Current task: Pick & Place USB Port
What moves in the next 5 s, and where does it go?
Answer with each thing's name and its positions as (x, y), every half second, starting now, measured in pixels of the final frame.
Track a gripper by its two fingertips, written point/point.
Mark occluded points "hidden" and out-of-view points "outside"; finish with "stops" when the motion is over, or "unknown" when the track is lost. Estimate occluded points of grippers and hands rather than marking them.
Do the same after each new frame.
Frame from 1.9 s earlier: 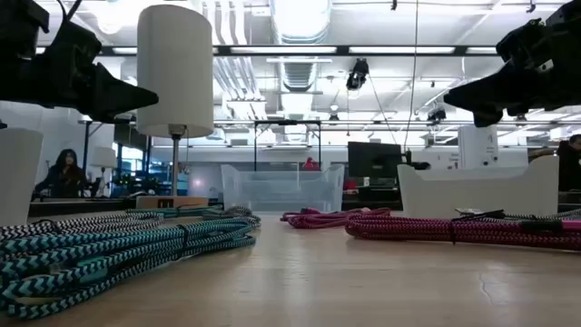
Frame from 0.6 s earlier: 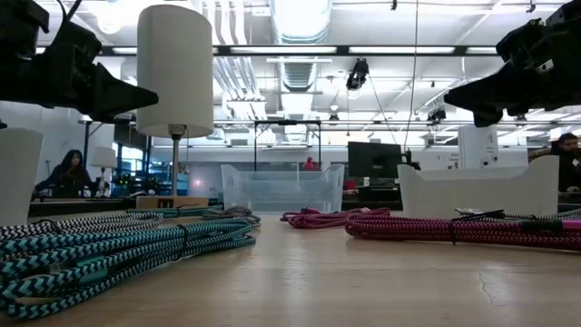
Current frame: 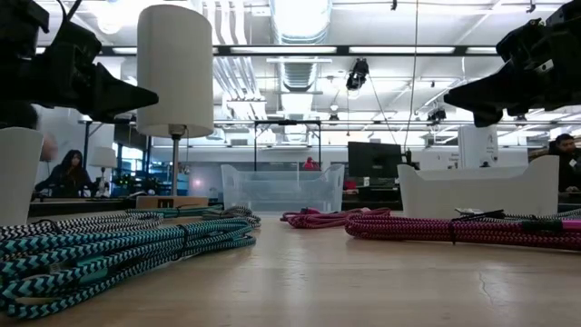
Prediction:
robot's left gripper: (155, 109)/(154, 108) (155, 109)/(154, 108) (155, 109)/(154, 108) (155, 109)/(154, 108) (155, 109)/(154, 108) (155, 109)/(154, 108) (156, 110)/(156, 110) (158, 95)/(158, 92) (162, 75)/(162, 70) (177, 76)/(177, 66) (185, 129)/(188, 119)
robot's right gripper: (449, 95)/(445, 99) (449, 96)/(445, 99) (449, 95)/(445, 99) (449, 96)/(445, 99) (449, 96)/(445, 99) (449, 95)/(445, 99) (449, 94)/(445, 98) (448, 90)/(445, 93) (443, 57)/(438, 65) (416, 41)/(411, 53) (387, 94)/(385, 102)

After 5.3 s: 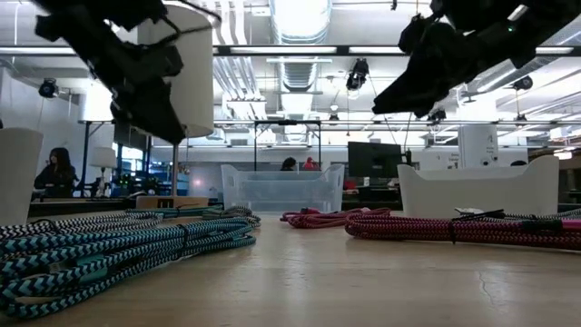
teal braided cable: (175, 213) (175, 213) (175, 213) (177, 209) (171, 191) (176, 143) (230, 110) (276, 120) (291, 162) (292, 191) (290, 205)
robot's left gripper: (176, 141)/(181, 137) (173, 183)/(180, 185) (172, 208)/(178, 214) (177, 210)/(178, 210) (169, 191)/(170, 191) (179, 139)/(180, 139) (221, 109)/(221, 109) (282, 110)/(283, 110) (280, 171)/(281, 172) (287, 181)/(289, 182) (283, 181)/(286, 184)
robot's right gripper: (373, 104)/(372, 111) (367, 124)/(366, 128) (367, 124)/(366, 128) (367, 125)/(366, 128) (367, 126)/(367, 128) (367, 125)/(367, 129) (367, 124)/(367, 130) (367, 124)/(366, 129) (367, 124)/(366, 129) (367, 124)/(366, 130) (370, 128)/(369, 133)

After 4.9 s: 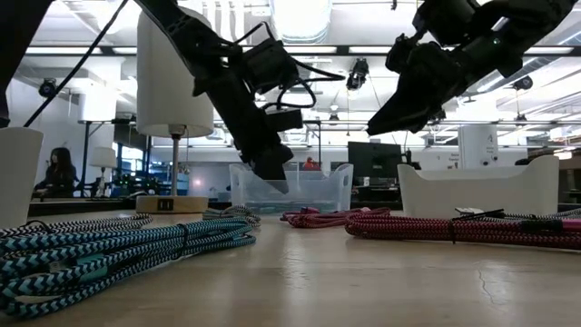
black-and-white braided cable: (67, 229) (67, 229) (67, 229) (67, 229) (67, 229) (68, 229) (70, 230) (74, 233) (81, 228) (84, 163) (80, 62)
robot's left gripper: (281, 184)/(284, 187) (290, 163)/(294, 167) (275, 128)/(276, 131) (225, 114)/(224, 109) (129, 127)/(135, 120) (96, 196)/(106, 191) (100, 218)/(112, 214) (102, 236)/(109, 234) (116, 219)/(116, 219) (105, 172)/(105, 172) (151, 30)/(151, 30)

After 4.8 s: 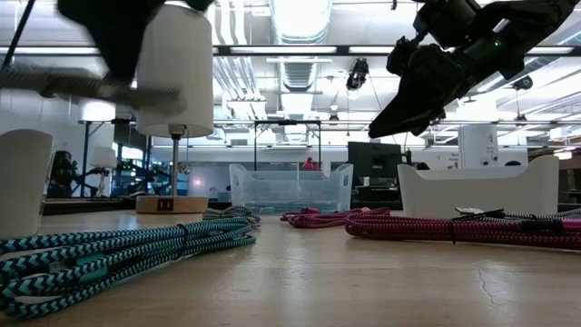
black-and-white braided cable: (82, 89) (77, 23) (27, 33) (2, 125) hidden hidden hidden hidden hidden hidden hidden
robot's left gripper: (130, 82)/(130, 82) (113, 22)/(113, 22) (43, 27)/(42, 27) outside outside outside outside (82, 54)/(83, 50) (152, 49)/(154, 46) (168, 61)/(172, 59) (169, 60)/(173, 58)
robot's right gripper: (371, 129)/(370, 135) (371, 129)/(370, 135) (375, 136)/(374, 142) (376, 137)/(375, 142) (375, 136)/(374, 142) (375, 136)/(374, 142) (375, 137)/(374, 142) (375, 137)/(374, 142) (383, 130)/(379, 137) (498, 157)/(478, 166) (531, 187)/(509, 193)

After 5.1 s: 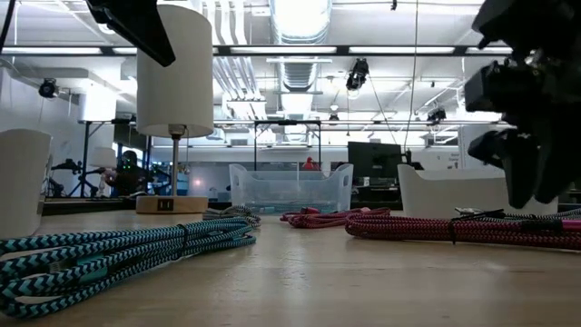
black-and-white braided cable: (521, 219) (521, 219) (521, 219) (521, 219) (512, 219) (505, 218) (507, 218) (510, 206) (484, 152) (423, 93) (365, 68)
robot's left gripper: (169, 60)/(173, 58) (170, 60)/(174, 58) (171, 59)/(175, 57) (171, 59)/(175, 57) (171, 59)/(175, 57) (171, 59)/(175, 57) (171, 59)/(175, 57) (171, 60)/(175, 57) (176, 57)/(180, 54) (202, 93)/(207, 91) (255, 63)/(261, 53)
robot's right gripper: (543, 202)/(520, 207) (525, 210)/(504, 212) (528, 216)/(505, 218) (522, 204)/(500, 206) (576, 212)/(533, 211) (557, 227)/(518, 221) (519, 231)/(488, 222) (503, 221)/(501, 220) (464, 138)/(463, 138) (412, 85)/(412, 85) (345, 48)/(345, 49)

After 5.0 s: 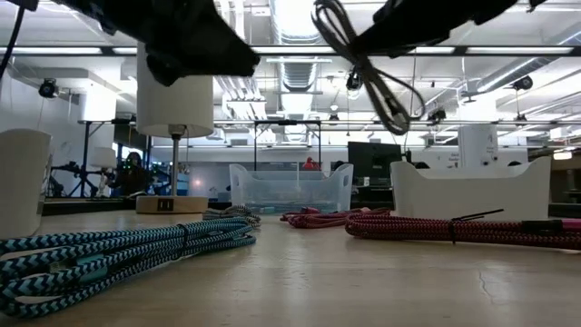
black-and-white braided cable: (368, 67) (330, 80) (320, 78) (320, 75) (318, 79) (314, 85) (281, 82) (182, 78) (107, 85) hidden hidden
robot's left gripper: (252, 67)/(258, 58) (268, 54)/(274, 44) (271, 53)/(276, 42) (279, 42)/(285, 31) (284, 37)/(288, 28) (285, 35)/(285, 35) (278, 44)/(278, 44) (209, 21)/(210, 21) (124, 29)/(124, 29) outside outside
robot's right gripper: (350, 49)/(349, 50) (315, 62)/(315, 63) (307, 59)/(307, 60) (306, 54)/(306, 55) (307, 55)/(306, 56) (313, 73)/(312, 76) (321, 85)/(319, 90) stops

